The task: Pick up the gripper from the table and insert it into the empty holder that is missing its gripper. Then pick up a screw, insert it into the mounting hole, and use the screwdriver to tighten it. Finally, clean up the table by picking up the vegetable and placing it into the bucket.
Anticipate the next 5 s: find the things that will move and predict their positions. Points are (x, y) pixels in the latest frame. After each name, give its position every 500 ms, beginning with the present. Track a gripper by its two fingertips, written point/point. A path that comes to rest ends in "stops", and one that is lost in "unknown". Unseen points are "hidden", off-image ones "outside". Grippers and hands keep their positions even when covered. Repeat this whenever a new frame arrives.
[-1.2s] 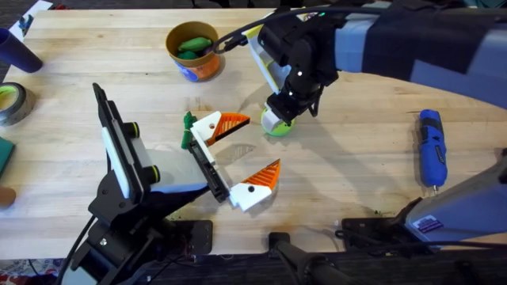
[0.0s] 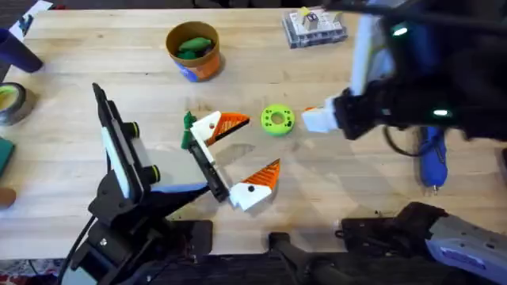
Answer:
lime green ring-shaped screw holder: (277, 120) (277, 120) (277, 120) (279, 118) (282, 116) (284, 115) (286, 118) stops
robot's right gripper: (310, 113)/(333, 100) (283, 122)/(300, 113) (287, 123)/(292, 121) (289, 123)/(289, 123) (301, 103)/(301, 103) (299, 109)/(299, 109) (301, 118)/(301, 118) (311, 89)/(311, 89) (307, 97)/(307, 97) (270, 83)/(270, 83) (246, 91)/(246, 91)

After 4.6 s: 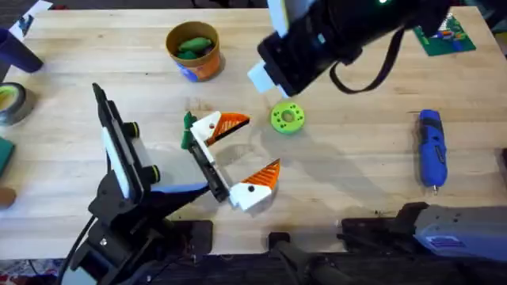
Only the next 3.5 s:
robot's right gripper: (262, 81)/(262, 81) (236, 94)/(236, 94) (216, 109)/(216, 109) (216, 120)/(216, 120) (216, 124)/(216, 124) (214, 125)/(214, 125) stops

